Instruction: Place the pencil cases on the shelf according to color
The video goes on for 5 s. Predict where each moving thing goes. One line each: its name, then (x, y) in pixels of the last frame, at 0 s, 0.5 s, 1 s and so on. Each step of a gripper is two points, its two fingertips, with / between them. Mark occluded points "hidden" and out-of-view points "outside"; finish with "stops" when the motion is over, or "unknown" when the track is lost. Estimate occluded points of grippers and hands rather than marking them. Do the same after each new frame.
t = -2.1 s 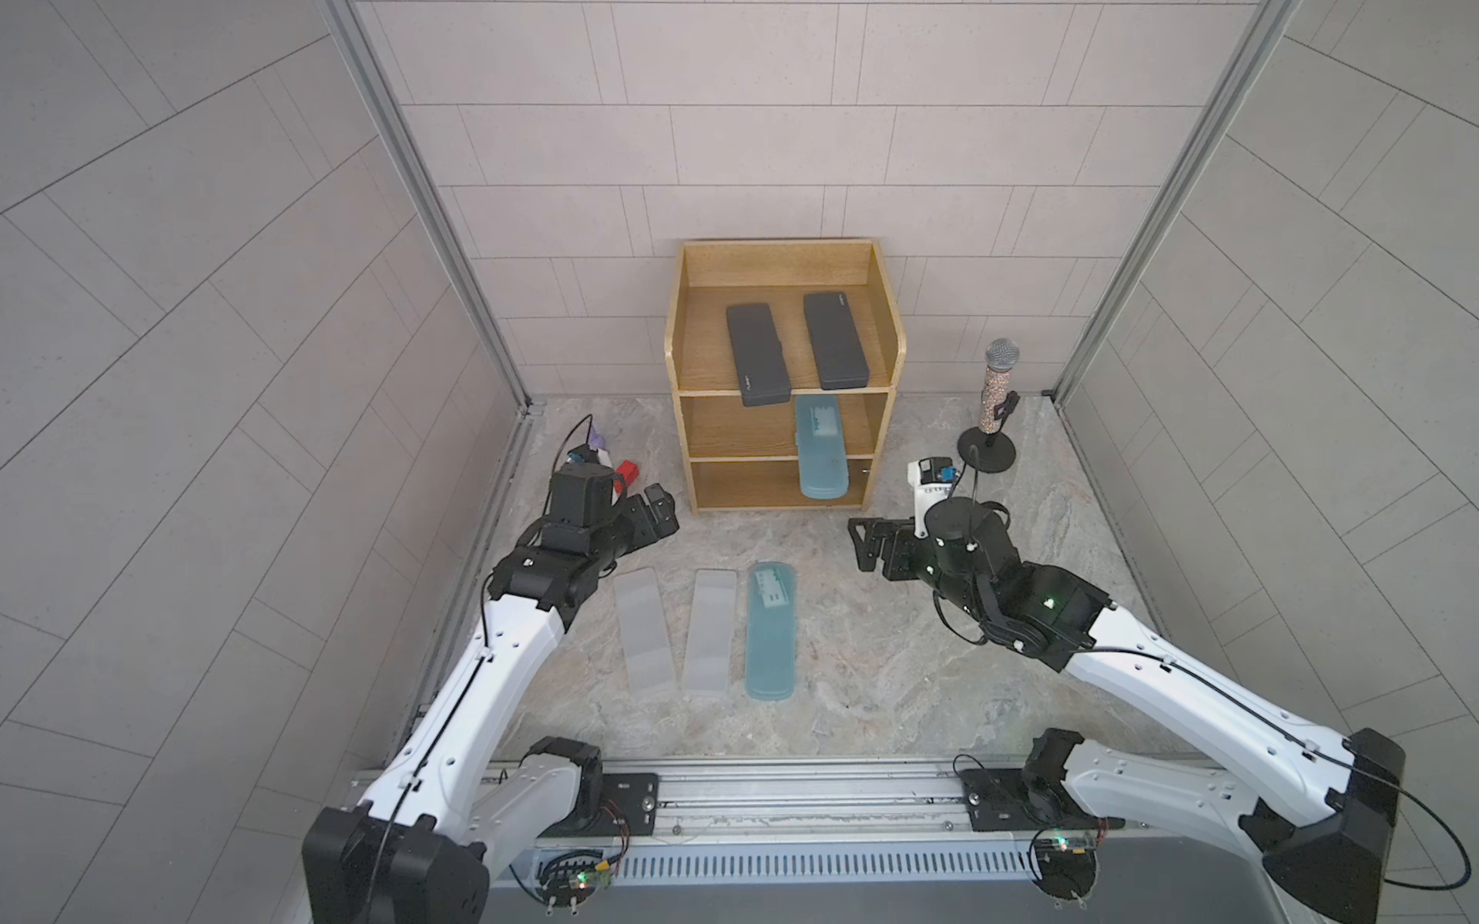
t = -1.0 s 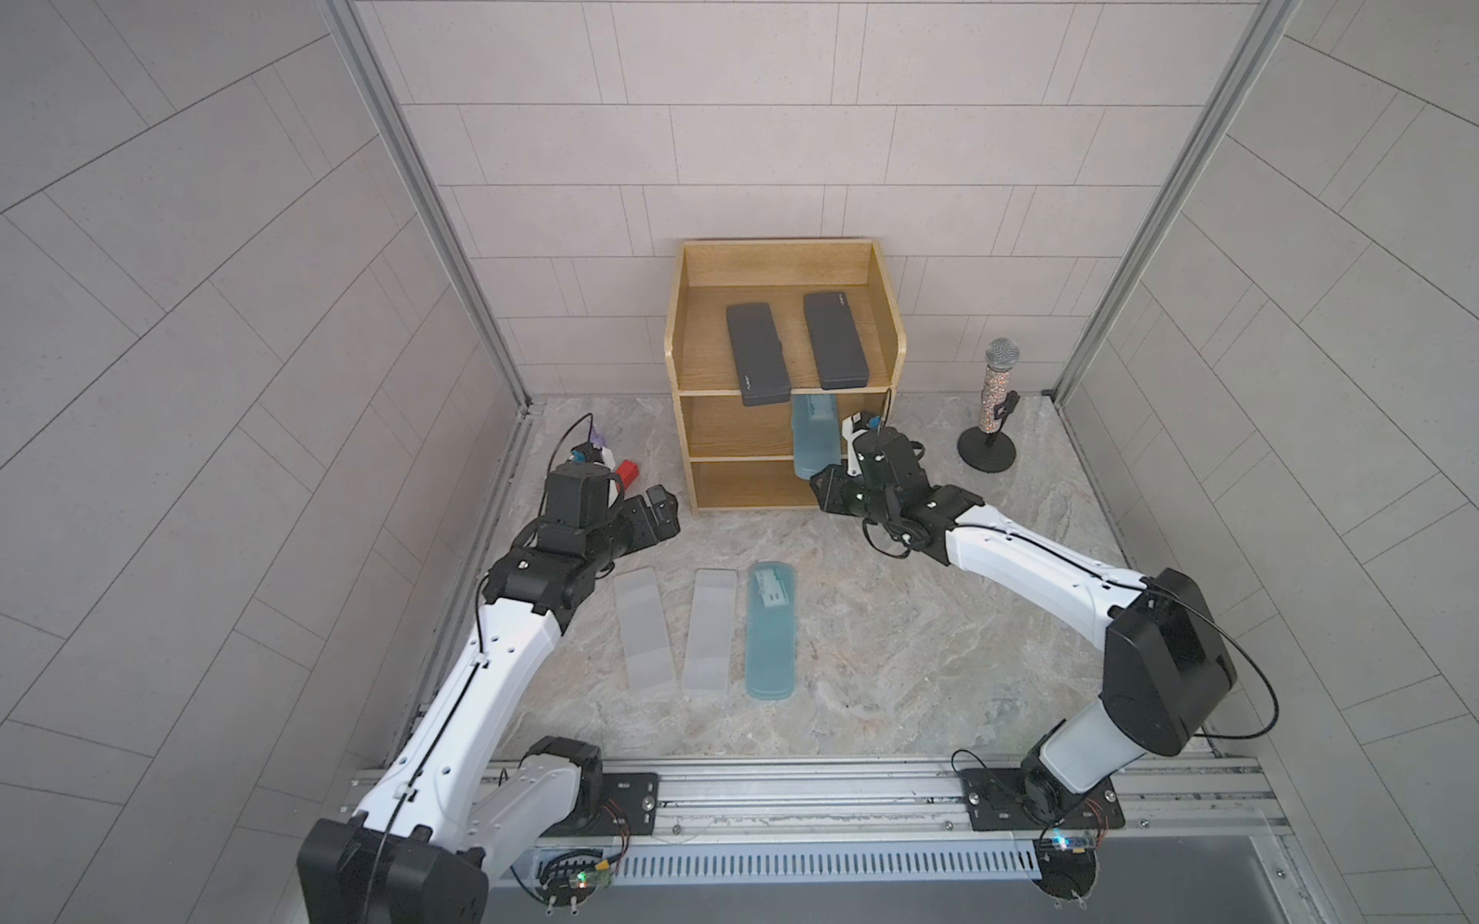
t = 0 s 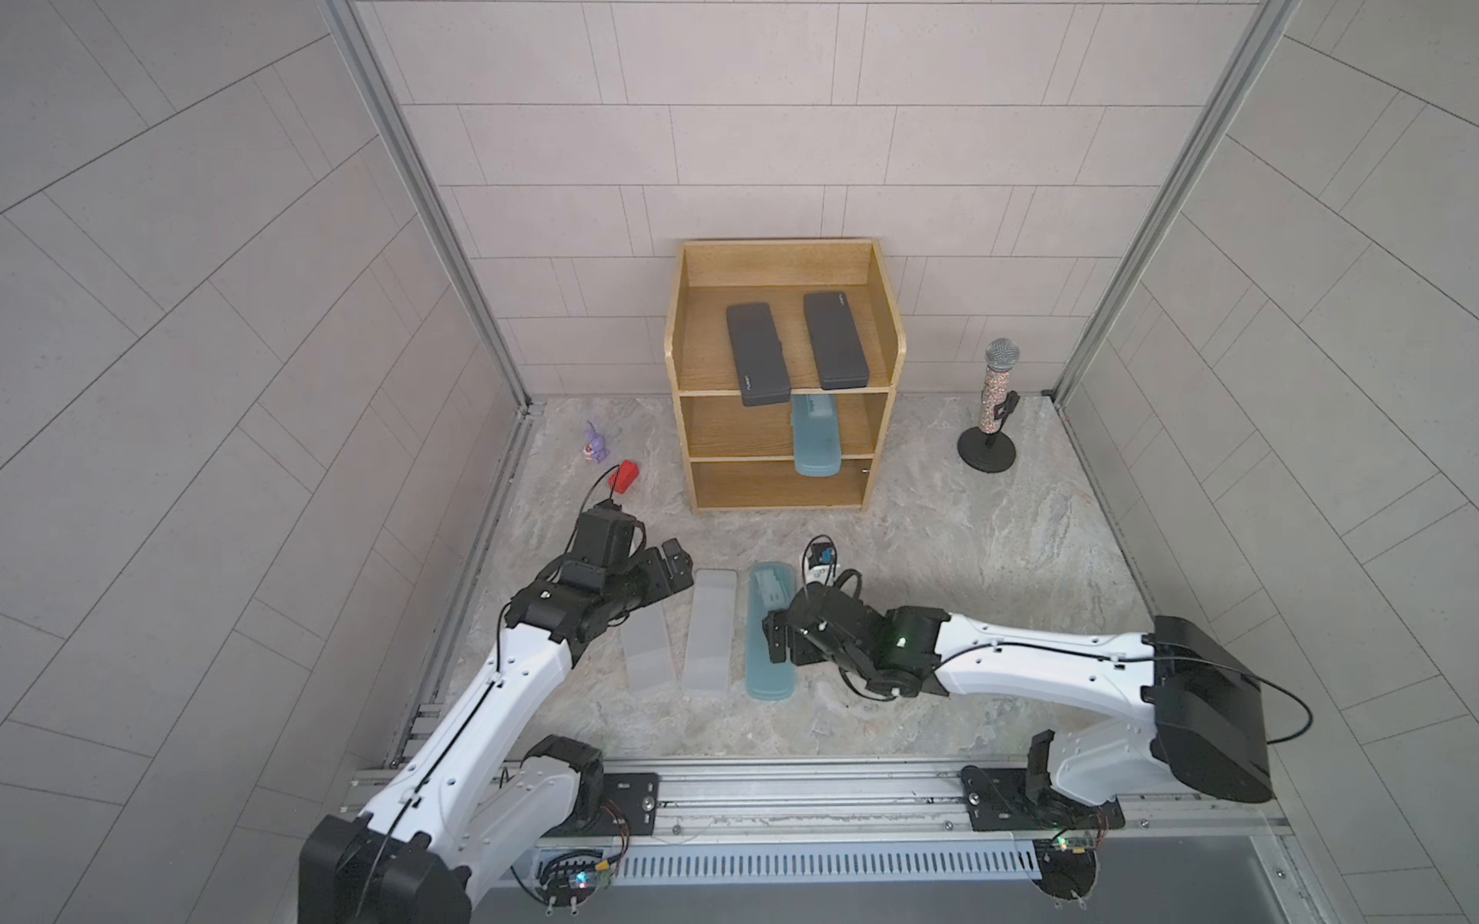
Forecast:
blue pencil case: (772, 631) (775, 630) (783, 628) (788, 628) (788, 628) (790, 614) (795, 580) (783, 520) (758, 457) (744, 428) (747, 423)
right gripper: (765, 619)/(772, 658) (746, 658)/(751, 695) (758, 663)/(764, 700) (763, 673)/(765, 710) (759, 686)/(753, 723) (767, 679)/(764, 719) (784, 649)/(789, 692) (771, 581)/(776, 623) (740, 510)/(741, 547) (723, 481)/(724, 517) (728, 478)/(731, 514)

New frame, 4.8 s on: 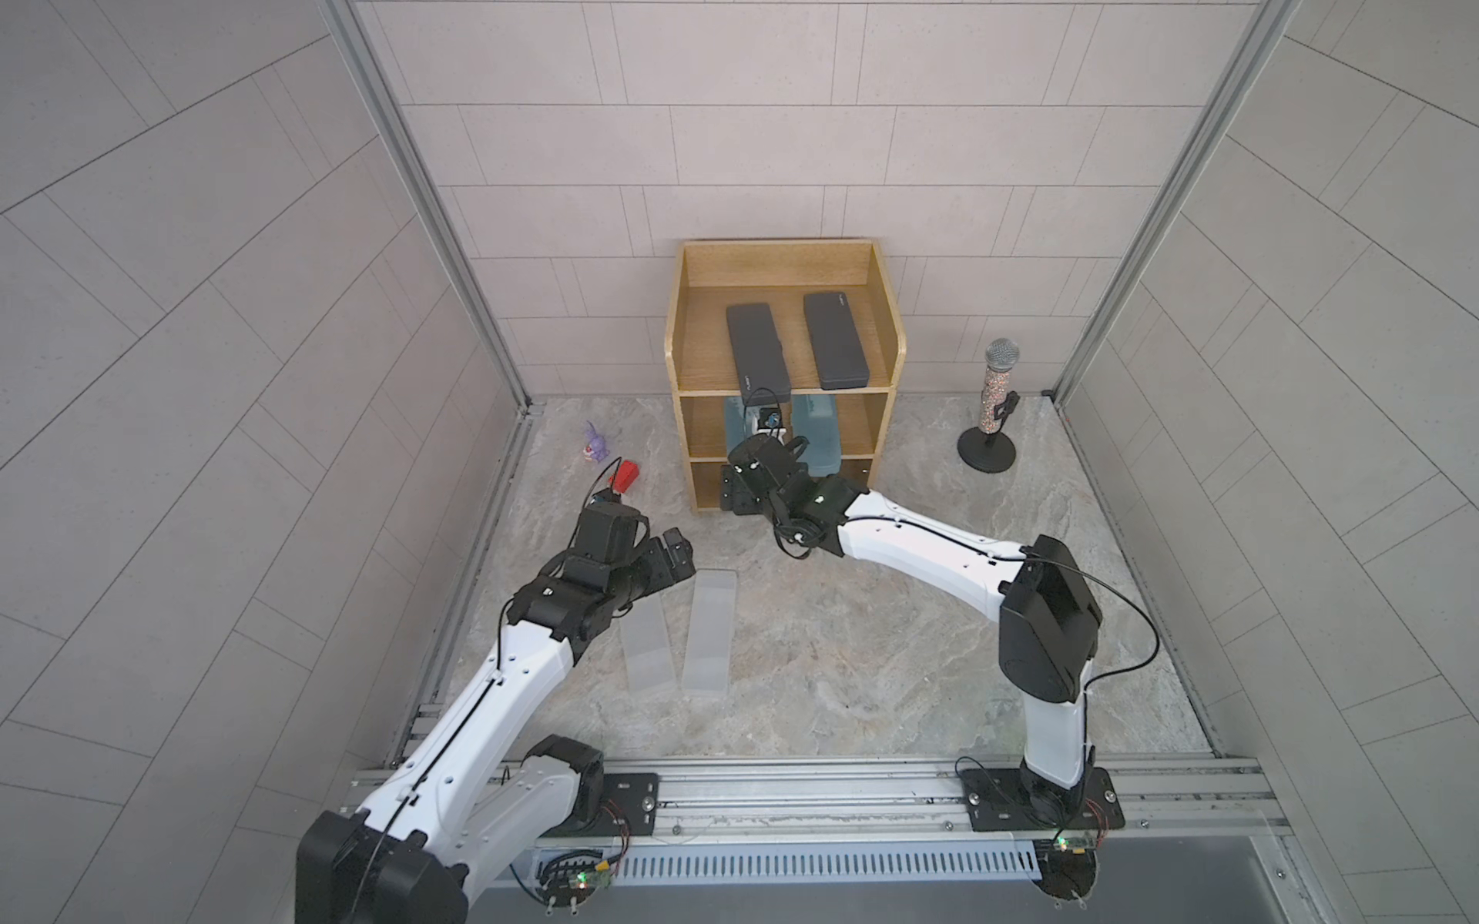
translucent white pencil case: (709, 635) (709, 635) (709, 635) (709, 635) (709, 635) (711, 635) (718, 634) (726, 633) (751, 623) stops
left gripper: (679, 531)/(693, 571) (679, 531)/(693, 571) (679, 531)/(693, 572) (682, 535)/(696, 577) (695, 556)/(707, 596) (710, 577)/(721, 616) (735, 597)/(743, 634) (760, 617)/(765, 651) (758, 600)/(767, 642) (700, 600)/(713, 642) (681, 602)/(695, 644)
right gripper: (723, 471)/(726, 508) (734, 487)/(740, 524) (745, 503)/(754, 540) (754, 516)/(766, 552) (759, 518)/(772, 553) (771, 531)/(786, 566) (816, 585)/(832, 625) (860, 640)/(878, 684) (844, 649)/(858, 693) (780, 661)/(794, 703) (748, 672)/(762, 710)

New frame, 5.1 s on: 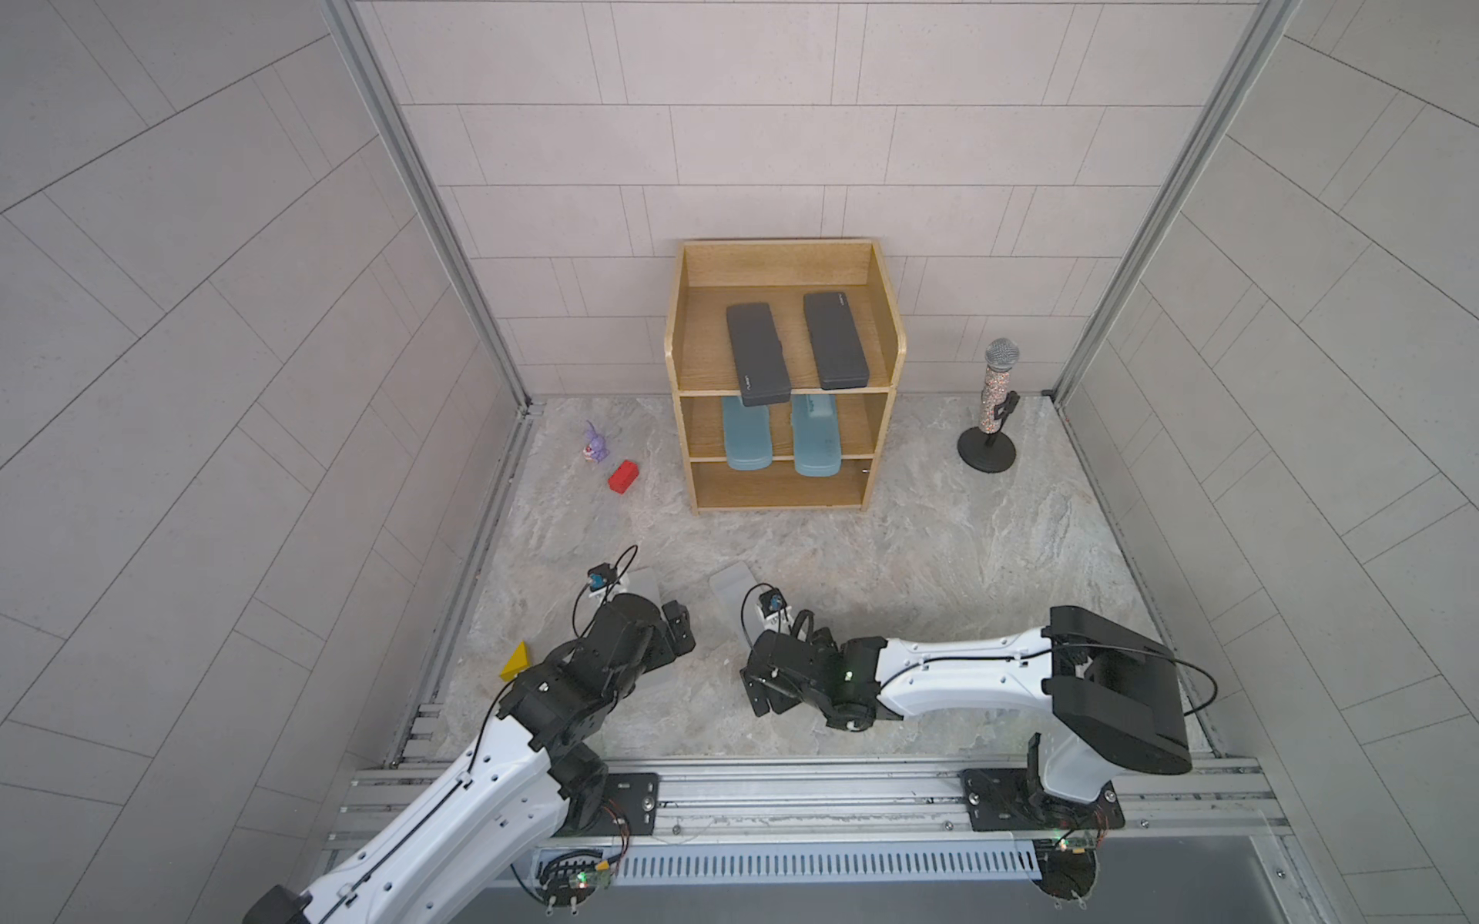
translucent white pencil case: (756, 621) (768, 623) (787, 625) (812, 600) (840, 557) (828, 512) (817, 482) stops
right gripper: (744, 675)/(758, 711) (761, 677)/(773, 714) (785, 677)/(795, 714) (808, 646)/(816, 683) (829, 596)/(836, 631) (815, 551)/(821, 584) (804, 524)/(807, 554) (802, 507)/(802, 537) (806, 512)/(808, 542) (817, 539)/(824, 571) (813, 539)/(821, 570)

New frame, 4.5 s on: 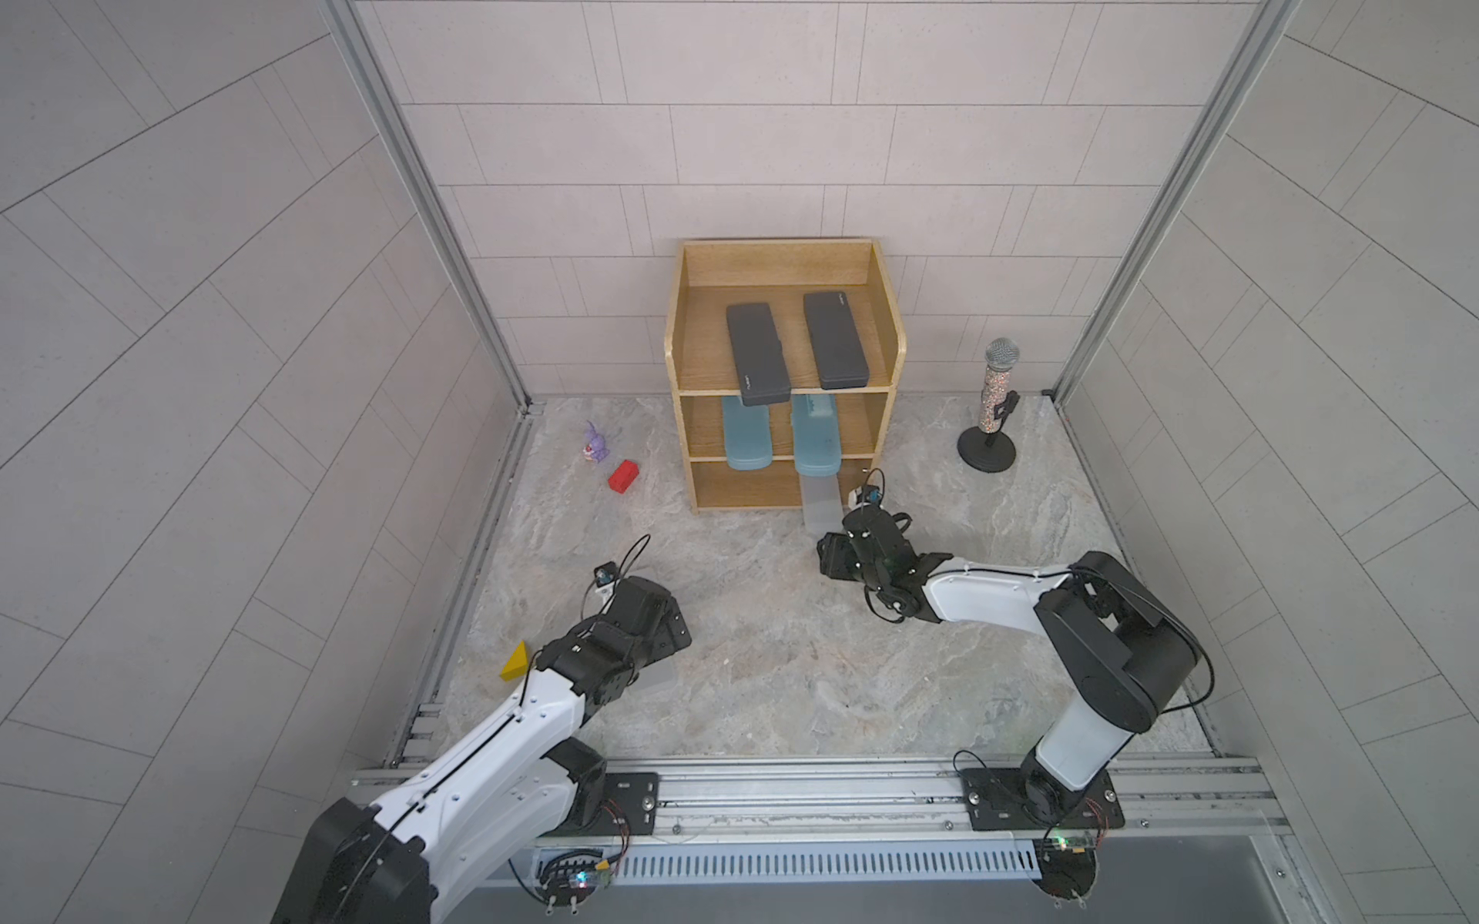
translucent white pencil case: (645, 635) (652, 631) (659, 626) (673, 617) (677, 612) (678, 613) (680, 615) (690, 617) (738, 612) (752, 571) (755, 518)
left gripper: (677, 610)/(689, 642) (684, 601)/(697, 634) (691, 591)/(705, 626) (709, 603)/(721, 640) (677, 591)/(693, 631) (650, 588)/(667, 625) (629, 587)/(647, 622) (629, 589)/(648, 624) (637, 589)/(658, 622) (659, 591)/(678, 626) (661, 589)/(680, 626)
right gripper: (818, 541)/(825, 573) (812, 539)/(820, 569) (806, 538)/(816, 566) (802, 564)/(816, 598) (763, 612)/(783, 649) (714, 640)/(737, 676) (678, 663)/(701, 695) (694, 656)/(713, 691) (743, 656)/(761, 696) (750, 618)/(763, 659) (744, 561)/(750, 601)

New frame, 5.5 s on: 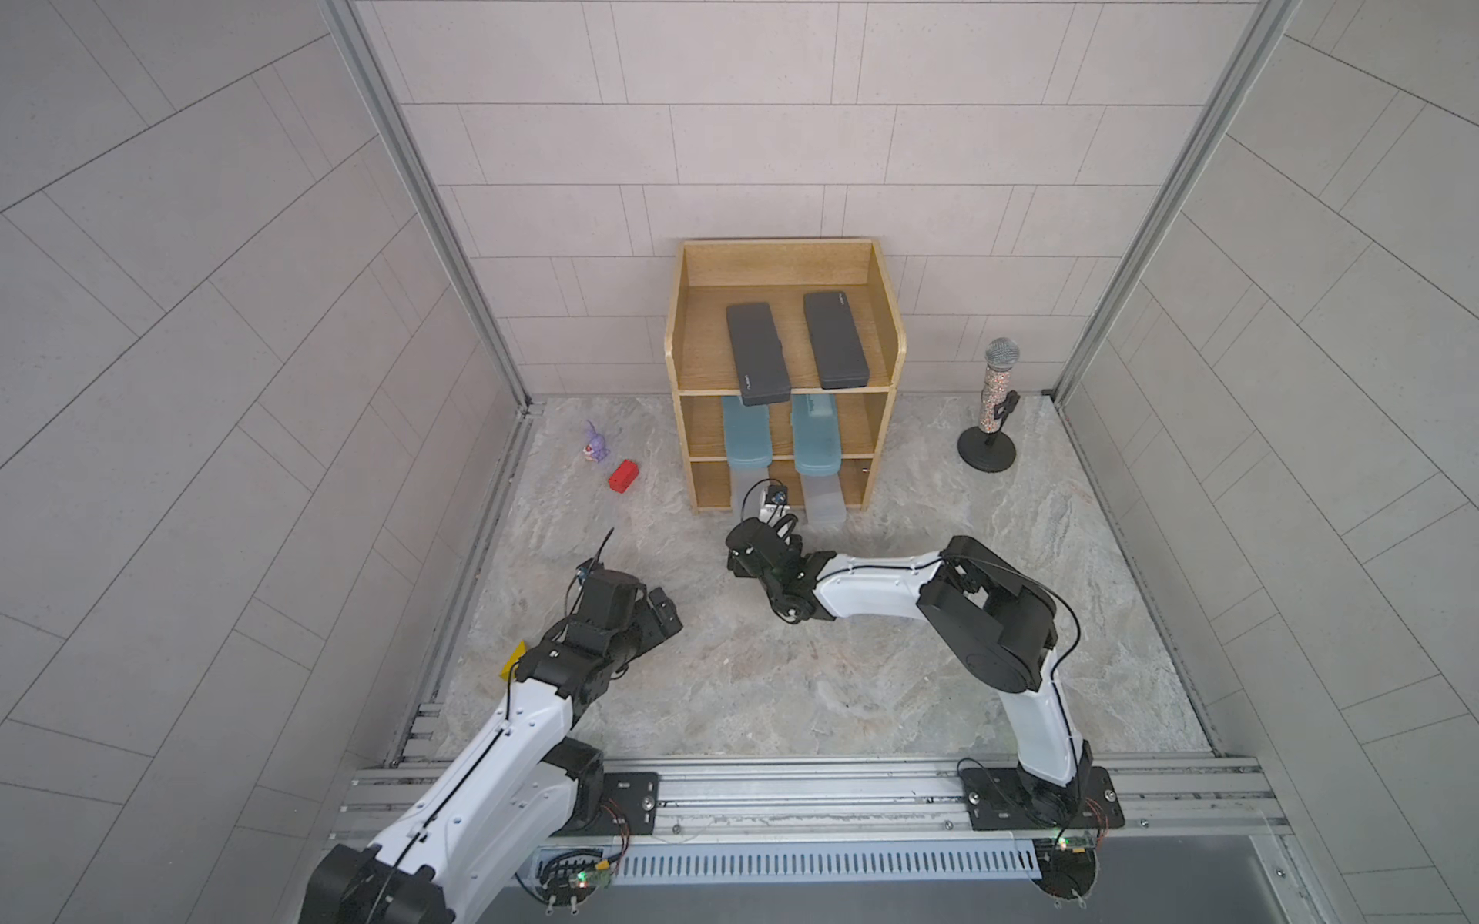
left gripper: (663, 589)/(682, 626) (666, 589)/(684, 626) (666, 589)/(684, 626) (663, 589)/(682, 628) (663, 587)/(682, 624) (655, 583)/(675, 620) (645, 571)/(663, 610) (592, 543)/(615, 577) (585, 554)/(606, 587) (595, 529)/(617, 564) (621, 516)/(636, 552)
right gripper: (730, 538)/(735, 571) (735, 515)/(737, 547) (739, 529)/(737, 559) (760, 547)/(760, 580) (735, 534)/(739, 566) (759, 553)/(763, 590) (873, 545)/(871, 596) (1008, 543)/(987, 584) (991, 534)/(973, 573) (986, 528)/(970, 567) (977, 517)/(963, 556)

